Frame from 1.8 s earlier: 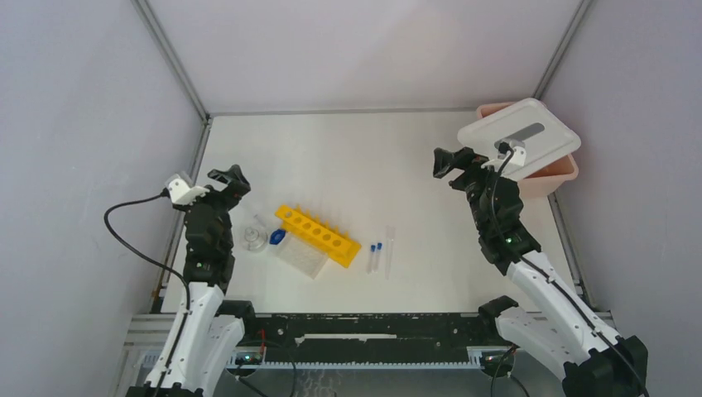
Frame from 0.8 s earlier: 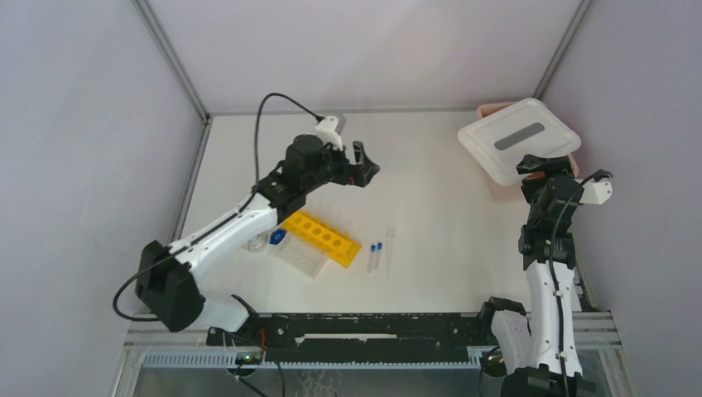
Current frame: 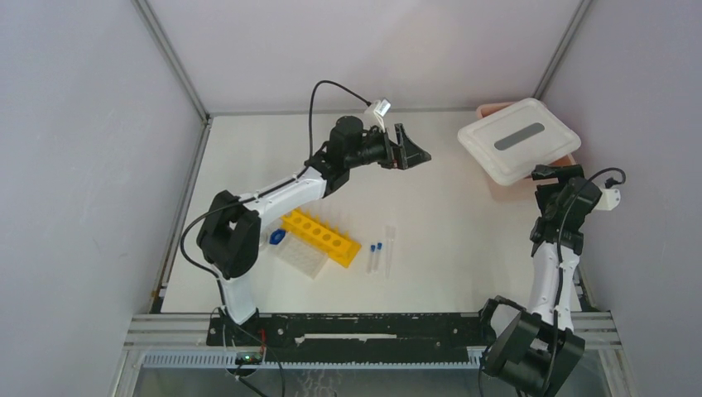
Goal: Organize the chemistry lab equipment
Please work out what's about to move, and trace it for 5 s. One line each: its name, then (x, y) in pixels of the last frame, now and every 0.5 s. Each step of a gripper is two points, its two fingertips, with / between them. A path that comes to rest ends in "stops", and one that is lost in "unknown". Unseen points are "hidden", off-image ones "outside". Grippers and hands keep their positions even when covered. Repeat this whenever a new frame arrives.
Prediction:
robot's left gripper: (413, 155)/(430, 157) (423, 159)/(440, 161) (418, 164)/(435, 167) (417, 161)/(432, 166) (416, 159)/(431, 164) (416, 156)/(429, 161) (414, 154)/(426, 157) (412, 149)/(421, 150) (411, 150)/(418, 151) (411, 149)/(418, 150) (411, 160)/(419, 158)
robot's right gripper: (540, 167)/(547, 191) (552, 163)/(555, 186) (561, 145)/(565, 169) (560, 150)/(563, 176) (552, 151)/(556, 176) (550, 144)/(554, 169) (544, 144)/(549, 168) (539, 134)/(545, 158) (533, 137)/(540, 162) (530, 146)/(536, 171) (525, 138)/(530, 162)

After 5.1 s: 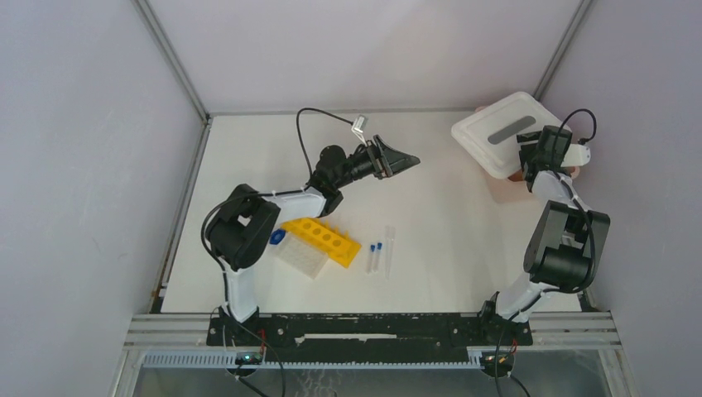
white plastic lid: (510, 133) (508, 120) (499, 126) (468, 136) (463, 139) (441, 156) (419, 169) (410, 170) (406, 169) (406, 166) (392, 148)
robot's left gripper: (410, 161)/(418, 159) (408, 160)/(416, 158) (407, 160)/(415, 157) (409, 159)/(415, 155) (380, 154)/(385, 150) (377, 169)/(385, 166) (377, 174)/(384, 171) (384, 170)/(381, 169) (385, 175)/(384, 175) (383, 172)/(384, 173) (373, 150)/(375, 150)
robot's right gripper: (523, 139)/(528, 163) (524, 132)/(524, 135) (516, 135)/(517, 139) (484, 140)/(485, 144) (484, 135)/(485, 138) (467, 156)/(469, 158) (441, 168)/(442, 170) (435, 164)/(435, 166) (432, 165)/(433, 166) (433, 164)/(437, 166) (453, 157)/(458, 161)

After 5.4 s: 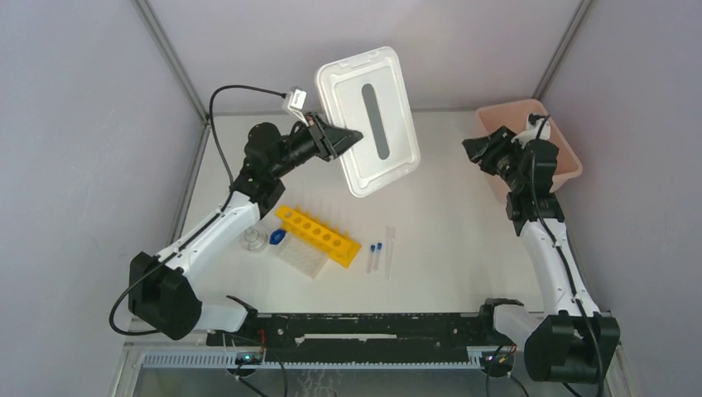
white plastic lid: (369, 122) (337, 116) (316, 113) (315, 113) (313, 113) (302, 112) (276, 111) (256, 110) (251, 106) stops
pink plastic bin: (525, 151) (525, 151) (525, 151) (526, 151) (520, 154) (483, 157) (425, 157) (392, 160) (372, 166) (364, 171) (363, 172)
robot's left gripper: (359, 133)/(361, 133) (334, 127)/(337, 127) (318, 125)/(322, 124) (317, 124)/(321, 124) (317, 124)/(320, 123) (308, 126)/(312, 125) (286, 123)/(289, 122) (261, 122)/(265, 121) (264, 123)/(268, 121) (261, 115)/(265, 113) (262, 114)/(266, 112)
robot's right gripper: (464, 141)/(475, 147) (475, 134)/(490, 138) (491, 135)/(508, 139) (484, 148)/(502, 151) (489, 152)/(492, 152) (448, 151)/(451, 152) (386, 160)/(388, 159) (362, 176)/(364, 174) (353, 189)/(354, 187) (356, 200)/(356, 198) (352, 203)/(359, 185)

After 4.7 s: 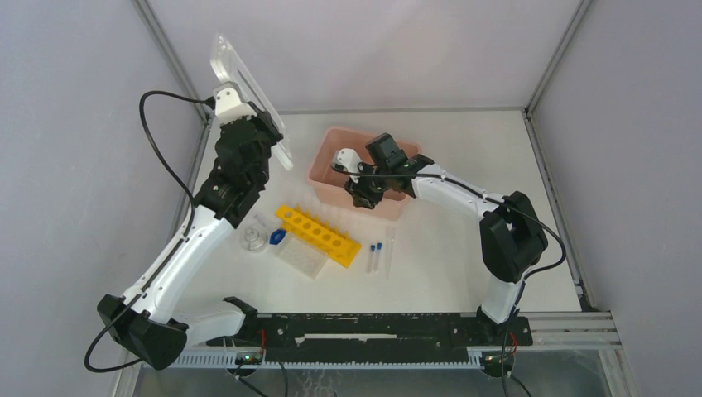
white plastic lid: (251, 102) (260, 97) (283, 83) (316, 77) (342, 89) (350, 93) (353, 96) (359, 109) (362, 116) stops
robot's left gripper: (262, 114)/(266, 112) (260, 110)/(264, 108) (279, 95)/(284, 94) (315, 95)/(318, 94) (339, 103)/(341, 103) (341, 107)/(343, 106) (342, 111)/(344, 110) (347, 122)/(348, 122) (351, 127)/(351, 126) (346, 131)/(347, 130) (305, 133)/(311, 128)
robot's right gripper: (354, 205)/(358, 194) (351, 189)/(361, 169) (363, 158)/(386, 139) (398, 128)/(406, 127) (414, 130)/(412, 129) (417, 146)/(414, 145) (414, 150)/(411, 149) (413, 137)/(409, 137) (406, 134)/(403, 135) (404, 137)/(403, 138) (408, 134)/(407, 134)

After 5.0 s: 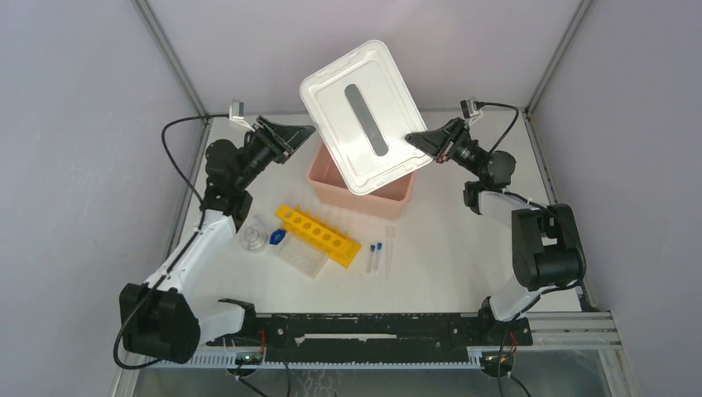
white plastic lid: (365, 118) (370, 107) (375, 106) (376, 118) (375, 119) (375, 77) (388, 75) (402, 75) (417, 76) (424, 79) (424, 78)
robot's left gripper: (309, 132)/(313, 127) (266, 159)/(277, 152) (253, 204)/(264, 197) (251, 225)/(262, 218) (243, 239)/(253, 228) (240, 241)/(252, 229) (241, 238)/(253, 226) (242, 238)/(253, 226) (246, 231)/(250, 226) stops
robot's right gripper: (408, 134)/(407, 135) (413, 127)/(412, 127) (417, 127)/(416, 127) (412, 134)/(412, 134) (411, 135)/(411, 135) (412, 98)/(412, 99) (412, 84)/(414, 85) (420, 84)/(423, 84) (430, 89)/(434, 90) (436, 94)/(439, 95) (437, 95)/(440, 95)

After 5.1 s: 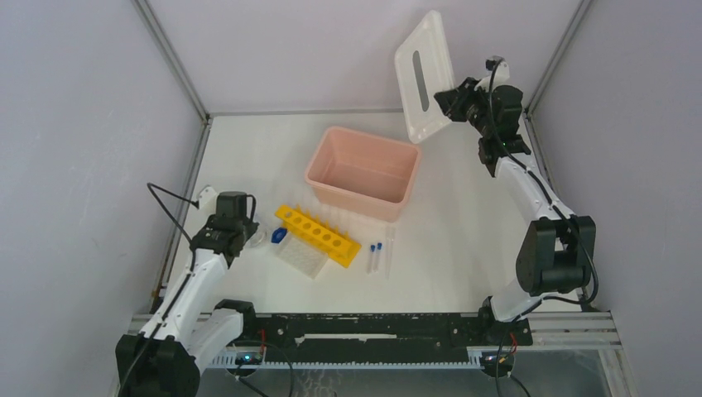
white plastic lid: (424, 78) (432, 80) (443, 79) (469, 87) (488, 95) (491, 106) (484, 122) (482, 124) (481, 126) stops
clear glass flask: (253, 234) (243, 215) (255, 185) (289, 155) (327, 147) (345, 153) (349, 165) (349, 169) (350, 172) stops
robot's left gripper: (244, 228)/(246, 225) (230, 206)/(233, 203) (242, 179)/(245, 176) (282, 145)/(286, 142) (327, 131)/(330, 129) (346, 141)/(350, 140) (349, 157)/(352, 156) (349, 162)/(353, 161) (349, 162)/(353, 161) (348, 165)/(353, 164) (344, 167)/(356, 165)
robot's right gripper: (438, 94)/(442, 95) (445, 97)/(448, 98) (455, 95)/(458, 96) (478, 106)/(482, 107) (497, 117)/(500, 119) (493, 129)/(497, 131) (486, 142)/(489, 144) (483, 144)/(486, 146) (483, 144)/(486, 146) stops

